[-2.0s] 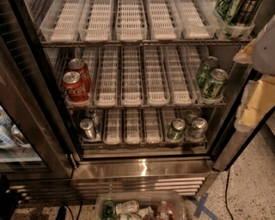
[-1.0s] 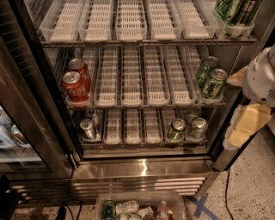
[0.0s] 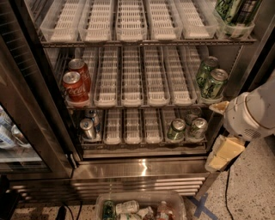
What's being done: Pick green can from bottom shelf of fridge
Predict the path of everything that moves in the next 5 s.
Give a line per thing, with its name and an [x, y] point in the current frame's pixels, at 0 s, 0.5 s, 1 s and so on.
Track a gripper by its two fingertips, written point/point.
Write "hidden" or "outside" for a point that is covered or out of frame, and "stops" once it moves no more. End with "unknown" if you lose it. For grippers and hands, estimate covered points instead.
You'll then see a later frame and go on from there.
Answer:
robot gripper: [209, 107]/[208, 169] [207, 117]/[202, 174] [205, 127]/[196, 179] [202, 136]/[191, 184] [199, 141]/[187, 188] [199, 141]/[186, 187] [199, 142]/[183, 182] [196, 143]/[181, 179] [198, 143]/[180, 181] [200, 143]/[180, 183] [202, 144]/[178, 184]

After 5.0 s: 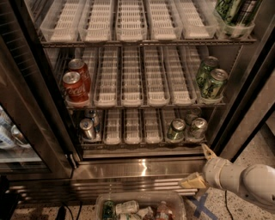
robot gripper: [202, 144]/[178, 184] [202, 144]/[176, 182] [200, 144]/[174, 178] [199, 142]/[172, 175] [199, 142]/[171, 175] [196, 141]/[168, 171] [189, 136]/[163, 163] [183, 137]/[165, 154] [185, 137]/[165, 150] [187, 134]/[167, 146] [188, 132]/[167, 142]

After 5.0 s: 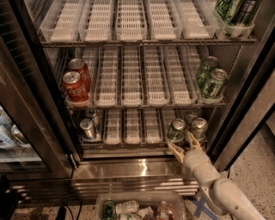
green soda can: [176, 130] [176, 130] [176, 130] [176, 130] [177, 130] [177, 130] [177, 130] [177, 130] [174, 126] [172, 120] [171, 119]
robot gripper: [188, 132]/[167, 142] [188, 130]/[167, 139] [187, 128]/[166, 137] [187, 127]/[165, 134] [187, 125]/[165, 132] [187, 125]/[165, 131] [186, 127]/[167, 131] [186, 127]/[166, 131] [184, 123]/[165, 128] [182, 118]/[163, 123] [181, 115]/[162, 121]

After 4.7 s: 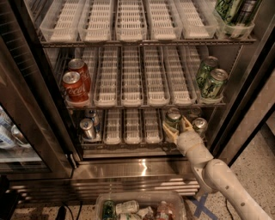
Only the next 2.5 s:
green soda can: [172, 119] [170, 118] [167, 123] [162, 130] [158, 135] [156, 139]
robot gripper: [183, 116]/[163, 122] [180, 115]/[161, 121] [176, 118]/[157, 129] [170, 122]/[153, 139] [165, 126]/[150, 146] [162, 128]/[148, 150]

